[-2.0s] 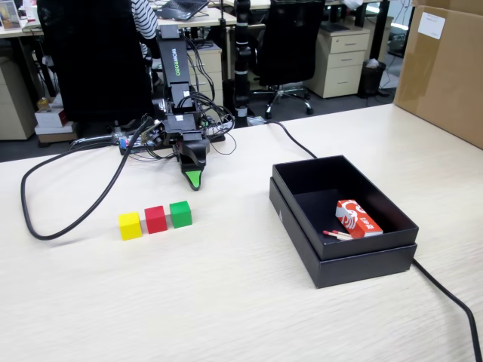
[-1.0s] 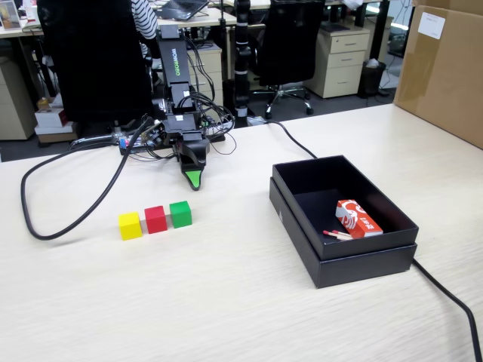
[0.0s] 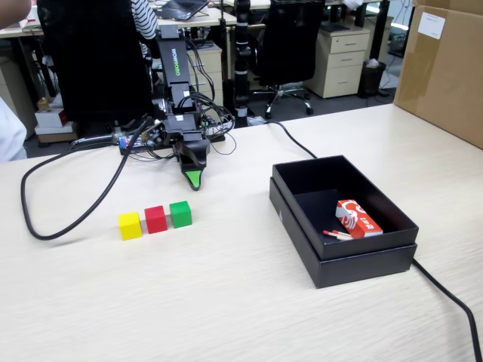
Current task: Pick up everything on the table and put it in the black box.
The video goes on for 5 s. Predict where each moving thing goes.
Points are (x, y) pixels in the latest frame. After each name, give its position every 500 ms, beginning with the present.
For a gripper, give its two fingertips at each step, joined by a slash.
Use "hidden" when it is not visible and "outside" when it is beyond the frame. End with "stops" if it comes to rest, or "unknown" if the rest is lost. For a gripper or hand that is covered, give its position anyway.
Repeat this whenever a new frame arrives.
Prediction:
yellow cube: (130, 225) (130, 225) (130, 225) (130, 225) (130, 225) (125, 210) (235, 154) (299, 172) (313, 202) (313, 207) (312, 208)
black robot gripper: (196, 188)/(195, 190) (192, 161)/(189, 161) (147, 188)/(150, 181) (116, 225)/(124, 209) (122, 242)/(127, 225) (118, 223)/(123, 210) (237, 162)/(225, 161) (307, 179)/(289, 175) (307, 183)/(286, 181) (282, 143)/(258, 153) (239, 161)/(223, 165)

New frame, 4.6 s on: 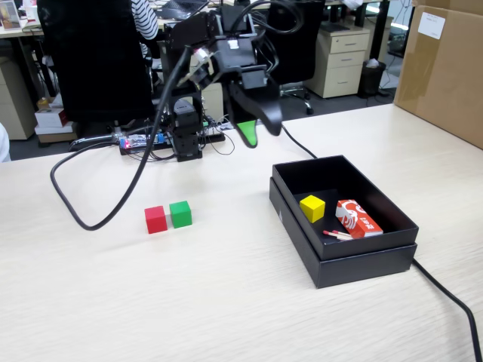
red cube: (155, 219) (155, 219) (155, 219) (154, 218) (149, 212) (143, 207) (240, 161) (321, 183) (320, 194) stops
black robot gripper: (277, 135)/(252, 147) (230, 167)/(215, 169) (183, 199)/(179, 192) (144, 224)/(148, 209) (137, 220)/(142, 207) (131, 216)/(136, 205) (236, 164)/(225, 162) (325, 188)/(308, 183) (321, 185)/(298, 181) (273, 147)/(250, 153) (193, 185)/(185, 173)

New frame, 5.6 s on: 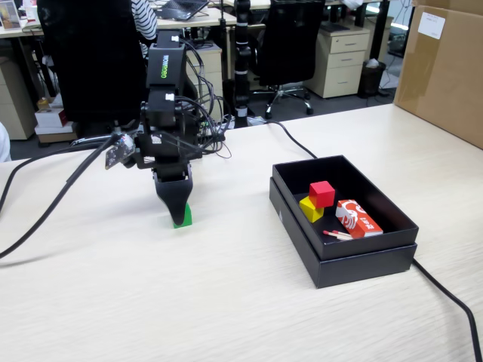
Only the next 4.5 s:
red cube: (321, 194) (321, 194) (321, 194) (323, 194) (325, 207) (327, 219) stops
green cube: (180, 214) (180, 216) (269, 151) (290, 174) (304, 190) stops
black robot gripper: (179, 225)/(178, 210) (176, 232)/(177, 216) (275, 161)/(258, 161) (297, 181)/(282, 179) (315, 186)/(294, 186) (288, 151)/(264, 160) (228, 143)/(217, 154) (201, 160)/(197, 168) (198, 177)/(196, 182) (196, 188)/(195, 190)

